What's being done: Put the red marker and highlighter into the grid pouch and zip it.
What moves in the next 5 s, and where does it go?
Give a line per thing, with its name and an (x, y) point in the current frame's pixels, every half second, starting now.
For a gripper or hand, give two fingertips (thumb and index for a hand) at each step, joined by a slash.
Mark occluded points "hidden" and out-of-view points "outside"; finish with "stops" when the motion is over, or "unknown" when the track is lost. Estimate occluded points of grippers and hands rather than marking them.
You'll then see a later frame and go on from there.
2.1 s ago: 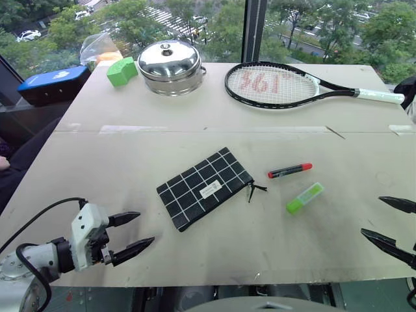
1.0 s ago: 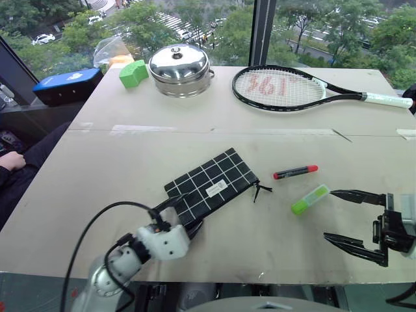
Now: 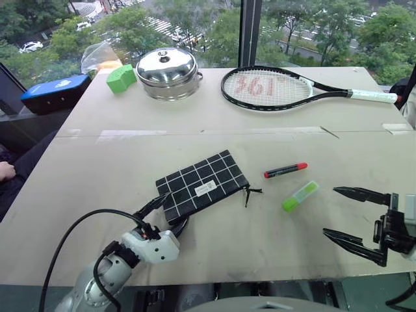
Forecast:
black grid pouch: (202, 187) (202, 180) (201, 168) (203, 154) (203, 153) (206, 153) (211, 152) (215, 149) (217, 147) (216, 146) (233, 154)
red marker: (285, 170) (286, 170) (286, 171) (289, 172) (288, 172) (292, 173) (293, 172) (297, 173) (299, 173) (295, 173) (290, 172)
green highlighter: (300, 196) (300, 196) (300, 197) (303, 199) (302, 199) (306, 201) (307, 200) (311, 200) (312, 202) (309, 200) (305, 199)
left gripper: (171, 192)/(189, 217) (176, 191)/(185, 203) (179, 184)/(183, 188) (183, 167)/(192, 176) (174, 162)/(191, 186) (163, 158)/(172, 188) (180, 152)/(185, 179) (189, 154)/(193, 173) (196, 157)/(198, 166) (197, 162)/(199, 166) (213, 170)/(216, 174)
right gripper: (333, 189)/(322, 229) (330, 187)/(319, 227) (326, 185)/(314, 225) (320, 182)/(307, 221) (316, 184)/(304, 224) (311, 186)/(299, 226) (311, 186)/(299, 226) (312, 185)/(299, 225) (313, 185)/(297, 224) (307, 180)/(289, 213) (275, 160)/(256, 167)
human hand: (14, 166)/(14, 174) (28, 166)/(30, 173) (25, 164)/(27, 172) (14, 158)/(16, 166) (9, 160)/(10, 166) (13, 154)/(15, 162) (22, 154)/(23, 162) (31, 151)/(32, 159) (34, 150)/(35, 157) (26, 155)/(27, 162) (12, 158)/(13, 165)

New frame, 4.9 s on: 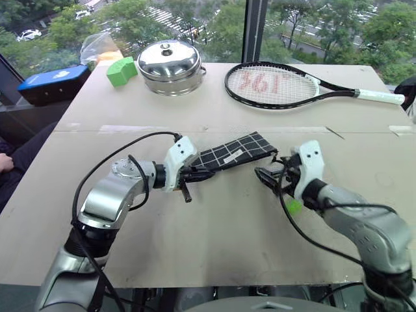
black grid pouch: (233, 154) (235, 156) (237, 153) (242, 148) (252, 150) (251, 150) (251, 152) (250, 152) (245, 149) (241, 146) (238, 145)
left gripper: (213, 170)/(216, 174) (215, 172)/(218, 175) (217, 169)/(220, 172) (225, 166)/(228, 169) (232, 160)/(235, 163) (231, 162)/(233, 165) (232, 163)/(234, 167) (232, 164)/(234, 168) (228, 160)/(230, 164) (223, 157)/(226, 160) (220, 155)/(223, 159)
right gripper: (276, 160)/(255, 168) (268, 158)/(266, 161) (268, 155)/(265, 158) (246, 156)/(243, 159) (234, 168)/(232, 171) (238, 163)/(235, 167) (256, 155)/(253, 163) (265, 150)/(260, 163) (278, 153)/(269, 172) (291, 155)/(277, 181) (298, 155)/(286, 179)

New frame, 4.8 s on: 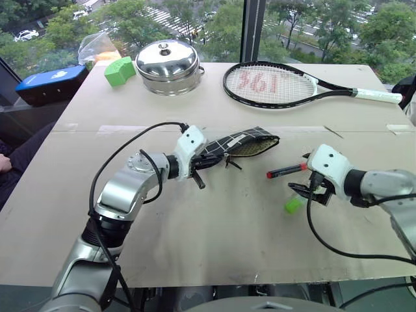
black grid pouch: (238, 145) (238, 145) (239, 145) (244, 142) (249, 144) (249, 148) (250, 151) (252, 151) (252, 146) stops
red marker: (289, 170) (285, 163) (282, 156) hidden (261, 143) hidden hidden hidden hidden hidden hidden
green highlighter: (304, 199) (304, 198) (305, 198) (306, 198) (306, 198) (305, 199) (297, 192) (290, 169) hidden (256, 150) (261, 146)
left gripper: (220, 155)/(223, 159) (220, 155)/(223, 159) (220, 155)/(223, 159) (229, 157)/(231, 161) (232, 156)/(235, 159) (230, 155)/(233, 158) (230, 158)/(232, 161) (234, 158)/(236, 161) (238, 161)/(240, 165) (237, 161)/(239, 164) (235, 155)/(237, 159)
right gripper: (302, 156)/(288, 184) (292, 153)/(283, 172) (281, 151)/(278, 160) (254, 148)/(253, 153) (263, 151)/(262, 167) (293, 174)/(297, 194) (298, 183)/(302, 198) (289, 163)/(288, 173) (258, 148)/(257, 158) (258, 142)/(252, 160) (257, 154)/(247, 171)

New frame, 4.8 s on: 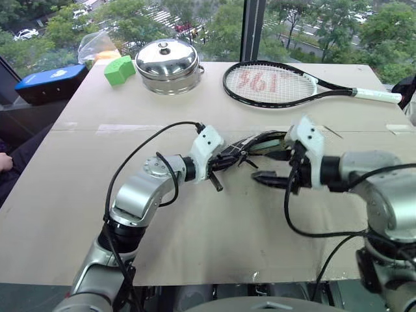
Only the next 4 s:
black grid pouch: (252, 146) (254, 147) (256, 148) (259, 150) (258, 150) (258, 146) (257, 146) (251, 153) (248, 156)
left gripper: (236, 157)/(239, 160) (233, 153)/(235, 157) (231, 152)/(233, 156) (235, 156)/(238, 160) (233, 157)/(236, 161) (234, 155)/(236, 159) (227, 156)/(232, 165) (210, 160)/(219, 182) (187, 168)/(199, 192)
right gripper: (264, 154)/(251, 175) (248, 153)/(240, 165) (236, 155)/(233, 159) (242, 163)/(238, 167) (240, 158)/(237, 161) (242, 151)/(240, 155) (275, 155)/(268, 162) (322, 173)/(304, 189) (356, 184)/(335, 207)

